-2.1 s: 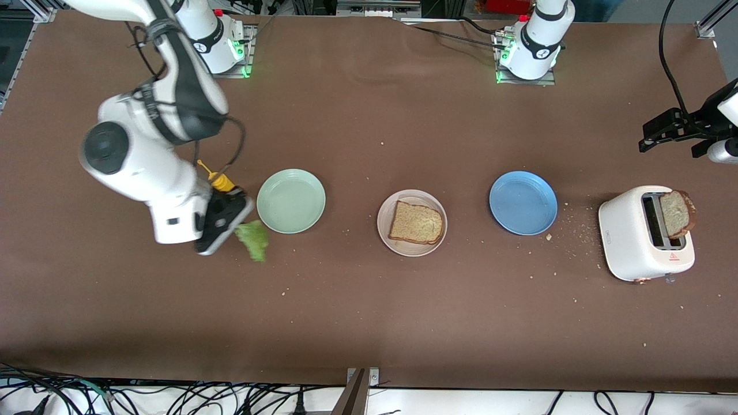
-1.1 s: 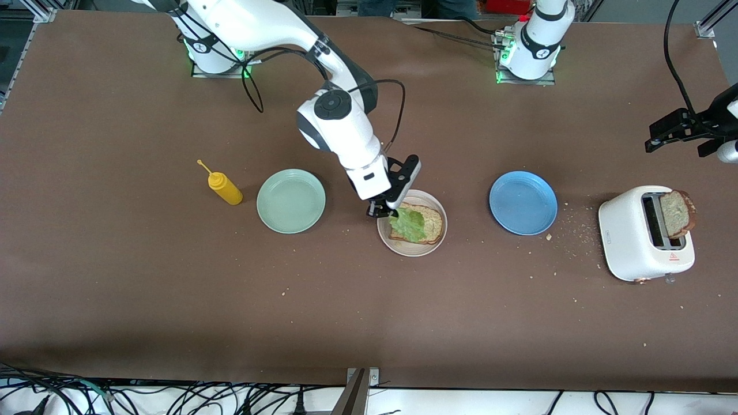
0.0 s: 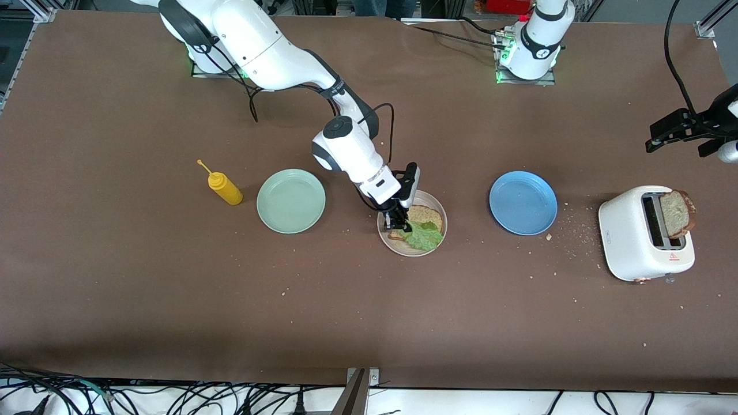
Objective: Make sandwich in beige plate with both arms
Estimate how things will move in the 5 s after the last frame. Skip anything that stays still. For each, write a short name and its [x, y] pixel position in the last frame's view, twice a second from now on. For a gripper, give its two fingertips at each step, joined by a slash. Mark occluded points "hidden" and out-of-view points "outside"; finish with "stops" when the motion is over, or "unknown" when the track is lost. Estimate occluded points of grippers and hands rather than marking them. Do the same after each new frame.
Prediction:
robot's left gripper: [649, 148]/[697, 152] [649, 148]/[697, 152] [651, 148]/[699, 152] [651, 148]/[700, 151] [651, 147]/[699, 151] [652, 147]/[701, 151] [656, 140]/[707, 145] [646, 136]/[697, 143] [654, 135]/[705, 141] [684, 135]/[737, 136] [724, 157]/outside
robot's right gripper: [409, 230]/[410, 228] [409, 233]/[411, 222] [408, 234]/[416, 209] [399, 230]/[417, 204] [336, 224]/[364, 198] [225, 223]/[262, 203] [139, 218]/[179, 207] [114, 212]/[156, 204] [112, 213]/[155, 203] [105, 213]/[148, 204] [105, 212]/[148, 205]

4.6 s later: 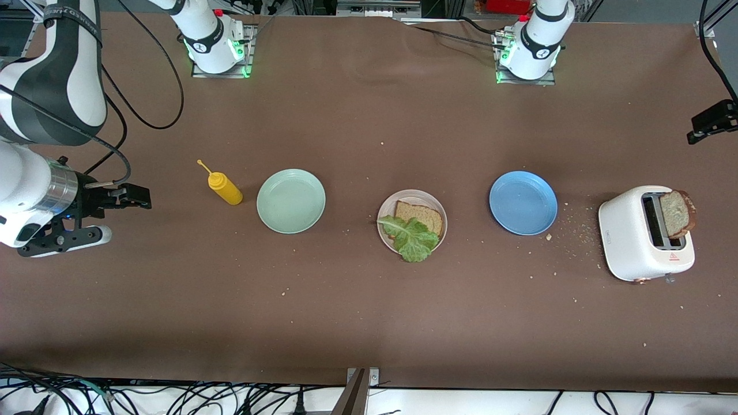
slice of toasted bread: [675, 214] [675, 214] [675, 214] [675, 214] [675, 214] [675, 214] [675, 214] [675, 214] [679, 214] [685, 214] [693, 183]
robot's left gripper: [691, 140]/outside [727, 162]/outside [722, 173]/outside [695, 189]/[737, 195] [699, 192]/outside [696, 199]/[737, 203] [685, 210]/[722, 214] [677, 216]/[698, 216] [681, 221]/[686, 221] [696, 214]/[699, 214] [706, 183]/[710, 183]

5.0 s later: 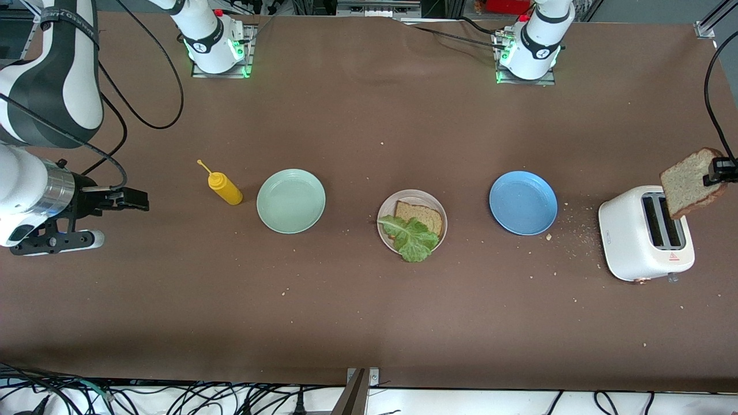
slice of toasted bread: [693, 182] [608, 181] [524, 185] [460, 197] [424, 206] [412, 210] [409, 213] [412, 214] [415, 216] stops
robot's left gripper: [705, 182]/[710, 182] [629, 178]/[633, 178] [531, 184]/[533, 185] [464, 205]/[466, 205] [434, 208]/[436, 208] [417, 213]/[419, 213] [417, 218]/[418, 218] [420, 220]/[428, 221] [436, 221]/[454, 228] [463, 214]/[487, 228] [535, 209]/[568, 224]

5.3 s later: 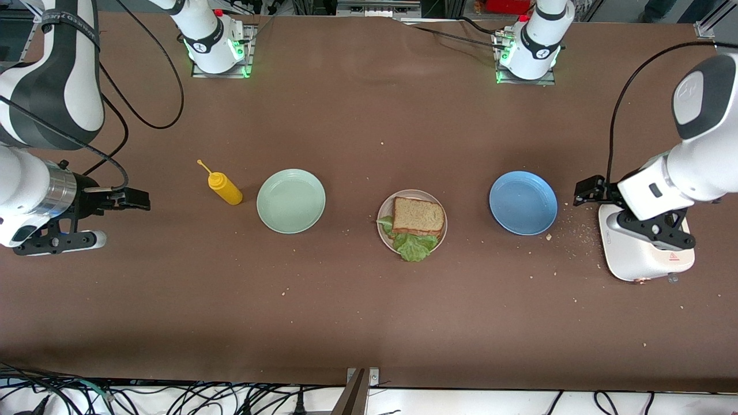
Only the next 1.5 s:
robot's left gripper: [576, 202]/[616, 216] [590, 182]/[636, 197] [579, 171]/[625, 181] [585, 167]/[631, 176]

